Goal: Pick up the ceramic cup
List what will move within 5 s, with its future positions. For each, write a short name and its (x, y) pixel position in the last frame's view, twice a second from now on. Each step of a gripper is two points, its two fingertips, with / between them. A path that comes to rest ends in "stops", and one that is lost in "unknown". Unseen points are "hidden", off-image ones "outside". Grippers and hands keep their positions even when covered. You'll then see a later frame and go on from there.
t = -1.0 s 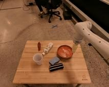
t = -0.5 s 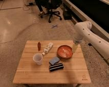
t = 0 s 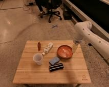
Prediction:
robot's right gripper: (74, 43)/(73, 52) (74, 43)/(73, 52) (73, 43)/(73, 52) (74, 43)/(73, 52) (61, 44)/(63, 54) (49, 48)/(54, 58) (40, 54)/(49, 63) (40, 54)/(48, 63) stops

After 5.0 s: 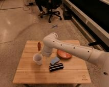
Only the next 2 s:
translucent white cup: (38, 59) (38, 59) (38, 59) (38, 59) (39, 61)
robot's right gripper: (40, 54)/(49, 63) (40, 55)/(48, 63) (39, 57)/(47, 65) (40, 61)/(45, 66) (41, 61)/(42, 62)

